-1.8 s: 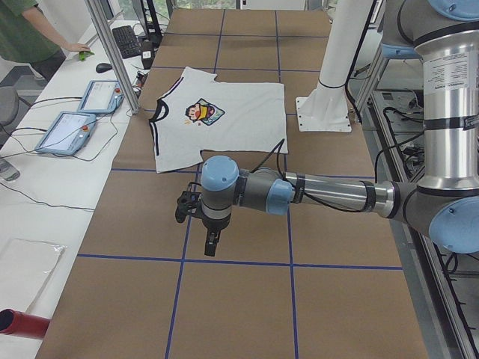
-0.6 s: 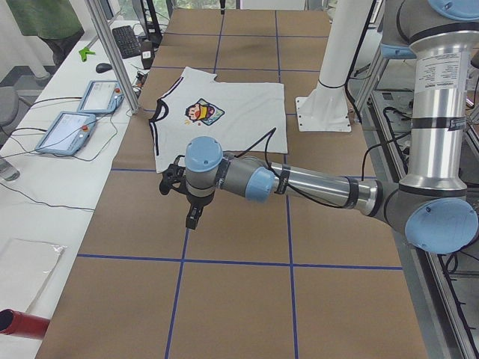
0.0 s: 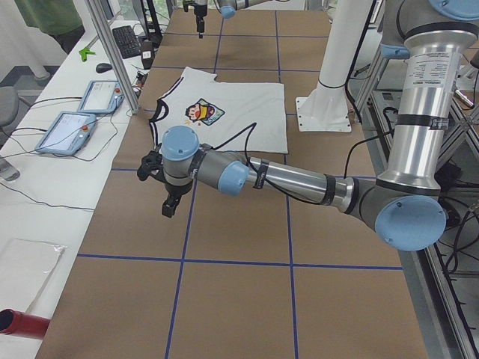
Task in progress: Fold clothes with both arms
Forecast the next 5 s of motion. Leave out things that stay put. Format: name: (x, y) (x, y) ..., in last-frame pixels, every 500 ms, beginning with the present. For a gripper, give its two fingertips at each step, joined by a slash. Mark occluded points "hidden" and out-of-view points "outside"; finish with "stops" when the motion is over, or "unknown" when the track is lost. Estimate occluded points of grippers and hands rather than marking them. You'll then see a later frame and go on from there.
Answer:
robot's left gripper: (172, 213)/(184, 190) (168, 210)/(181, 187) (167, 209)/(181, 186) (167, 207)/(181, 185) (167, 208)/(181, 185) (167, 209)/(181, 187) (168, 210)/(182, 188) (169, 211)/(182, 188) (168, 211)/(181, 188) (165, 209)/(178, 186) (160, 189)/(167, 167)
robot's right gripper: (202, 38)/(200, 32) (191, 59)/(190, 52) (188, 68)/(186, 62) (189, 72)/(188, 68) (188, 71)/(188, 70) (186, 69)/(186, 69) (189, 70)/(189, 70) (184, 83)/(184, 83) (180, 90)/(180, 89) (180, 92)/(180, 86) (184, 75)/(186, 66)

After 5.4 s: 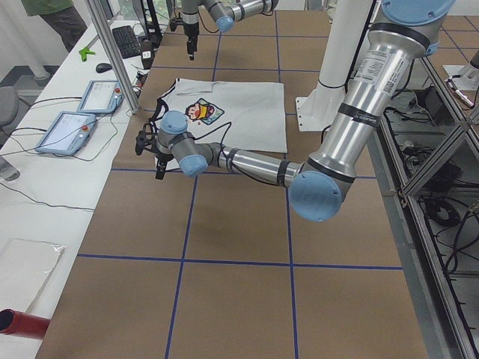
robot's left gripper: (159, 177)/(162, 158) (162, 171)/(164, 154) (163, 174)/(165, 159) (163, 173)/(164, 162) (163, 171)/(164, 166) (163, 165)/(163, 165) (164, 147)/(164, 147) (163, 126)/(163, 126) (170, 127)/(170, 126) (171, 127)/(171, 120) (178, 130)/(178, 114)
robot's right gripper: (193, 60)/(196, 52) (202, 51)/(205, 44) (203, 51)/(206, 44) (203, 52)/(205, 45) (203, 52)/(205, 45) (203, 52)/(206, 45) (203, 52)/(206, 45) (203, 52)/(206, 45) (203, 52)/(206, 45) (203, 53)/(206, 46) (211, 55)/(213, 48)

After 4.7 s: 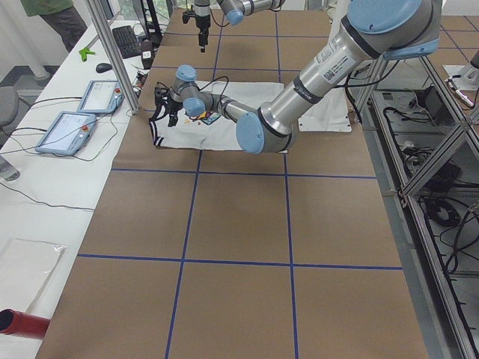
robot's left gripper: (170, 127)/(170, 114) (185, 132)/(186, 116) (208, 139)/(209, 121) (223, 143)/(225, 124) stops
robot's right gripper: (204, 53)/(207, 46) (218, 57)/(220, 50) (241, 67)/(243, 60) (260, 80)/(263, 73) (277, 87)/(279, 79) (280, 88)/(283, 80) (280, 89)/(282, 81) (280, 89)/(282, 82) (280, 89)/(282, 84) (281, 88)/(282, 85) (279, 85)/(279, 84)

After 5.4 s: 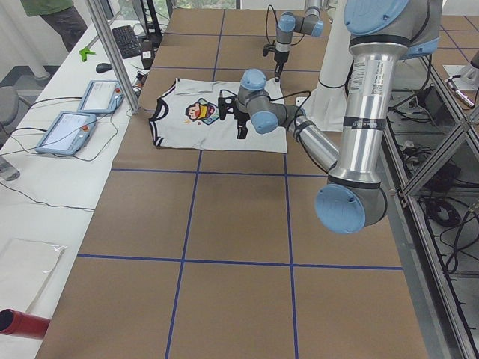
white printed T-shirt: (220, 116) (220, 116) (220, 116) (220, 116) (220, 116) (220, 116) (220, 116) (220, 114) (222, 114) (226, 113) (230, 113)
robot's left gripper: (238, 138)/(236, 120) (268, 139)/(262, 124) (281, 148)/(275, 134) (285, 154)/(279, 141) (287, 154)/(282, 144) (287, 154)/(283, 146) (285, 152)/(284, 149) (284, 147)/(284, 147) (292, 137)/(292, 137) (309, 125)/(309, 124) (301, 116)/(300, 115)
robot's right gripper: (277, 82)/(277, 82) (275, 79)/(275, 79) (274, 79)/(274, 79) (274, 79)/(274, 79) (274, 79)/(274, 79) (274, 79)/(274, 78) (273, 79)/(274, 78) (273, 77)/(273, 77) (280, 66)/(280, 65) (292, 58)/(292, 58) (281, 56)/(281, 56)

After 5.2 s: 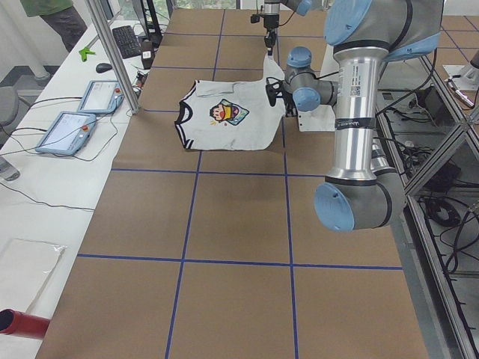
white printed T-shirt: (232, 113) (225, 114) (218, 115) (215, 115) stops
robot's left gripper: (288, 116)/(287, 116) (251, 124)/(251, 124) (217, 127)/(217, 127) (197, 141)/(197, 140) (195, 142)/(195, 141) (195, 138)/(195, 138) (196, 138)/(196, 138) (198, 143)/(194, 128) (201, 136)/(197, 120) (202, 133)/(198, 117) (202, 132)/(199, 115)
robot's right gripper: (270, 56)/(270, 56) (239, 54)/(240, 54) (219, 62)/(219, 62) (210, 67)/(211, 66) (204, 68)/(205, 68) (203, 70)/(203, 70) (202, 72)/(205, 70) (203, 71)/(210, 67) (225, 79)/(231, 73) (236, 84)/(240, 77) (237, 86)/(242, 79)

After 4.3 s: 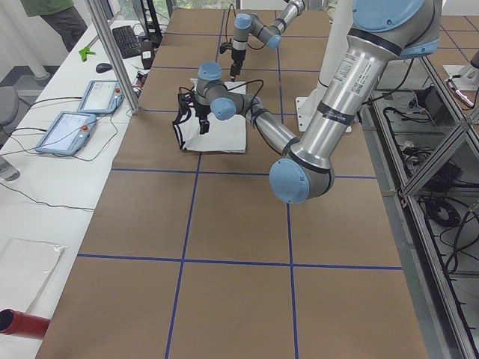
white printed T-shirt: (213, 117) (213, 117) (215, 114) (221, 105) (229, 97) (239, 91) (250, 86) (258, 82) (266, 79) stops
robot's left gripper: (202, 134)/(198, 118) (202, 132)/(199, 116) (203, 133)/(199, 117) (202, 133)/(199, 117) (203, 133)/(199, 117) (203, 131)/(199, 115) (203, 129)/(199, 113) (205, 129)/(202, 113) (207, 128)/(204, 112) (207, 127)/(204, 111) (210, 124)/(207, 107)
robot's right gripper: (233, 82)/(238, 76) (237, 85)/(241, 78) (238, 87)/(242, 80) (239, 88)/(243, 81) (240, 87)/(241, 85) (235, 80)/(235, 79) (237, 63)/(237, 63) (259, 58)/(259, 57) (283, 53)/(283, 52) (300, 55)/(300, 54) (297, 60)/(301, 51)

